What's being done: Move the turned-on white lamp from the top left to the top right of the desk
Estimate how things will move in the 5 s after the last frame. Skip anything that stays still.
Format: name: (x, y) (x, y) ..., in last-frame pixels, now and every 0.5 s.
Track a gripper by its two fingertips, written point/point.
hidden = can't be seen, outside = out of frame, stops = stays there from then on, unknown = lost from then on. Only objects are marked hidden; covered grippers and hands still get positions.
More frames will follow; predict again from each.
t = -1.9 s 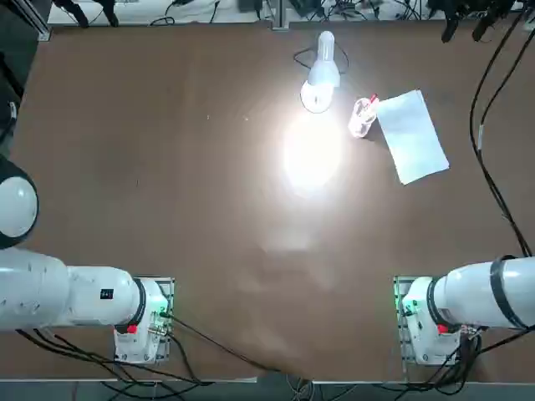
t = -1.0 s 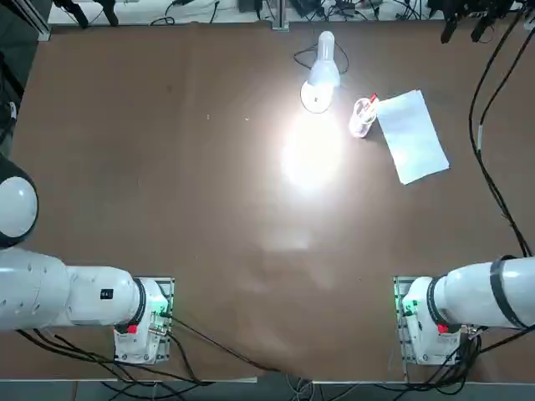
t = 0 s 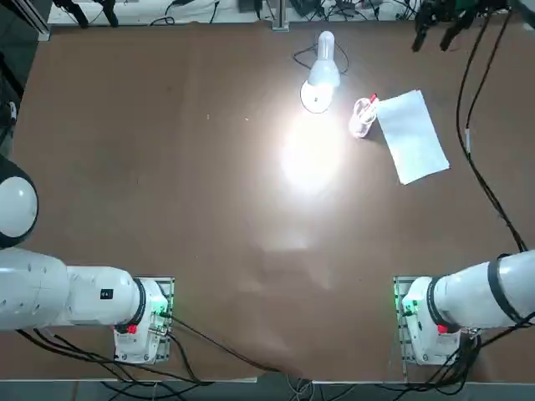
white desk lamp: (321, 75) (321, 75) (321, 75) (321, 75) (321, 75) (321, 75) (321, 75) (320, 72) (335, 57) (367, 32) (407, 14)
right gripper: (415, 51)/(444, 49) (356, 55)/(384, 55) (329, 58)/(354, 58) (315, 59)/(339, 59) (315, 58)/(339, 58) (315, 57)/(339, 57) (317, 56)/(336, 56) (319, 50)/(335, 50) (320, 44)/(336, 44) outside outside

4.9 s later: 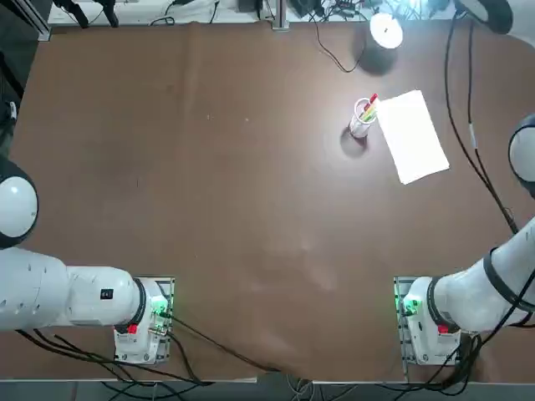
white desk lamp: (391, 13) (456, 15) (474, 19) (474, 45) (473, 45) (473, 45) (472, 45) (465, 48) (462, 52) (460, 58) (458, 64)
right gripper: outside outside outside outside outside outside outside outside (473, 6)/(488, 11) (470, 18)/(485, 23) (466, 31)/(482, 36)

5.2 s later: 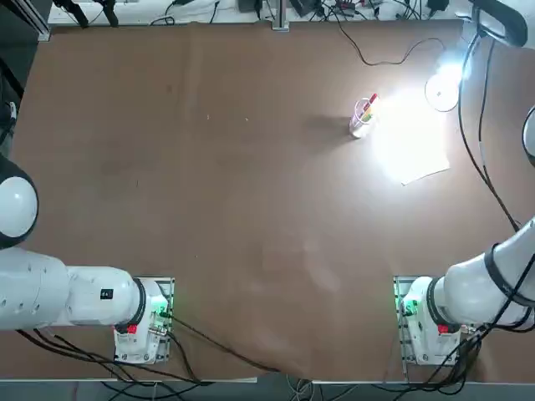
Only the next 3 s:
right gripper: (465, 37)/(481, 42) (461, 29)/(492, 35) (470, 11)/(501, 17) outside outside outside (457, 38)/(488, 37)

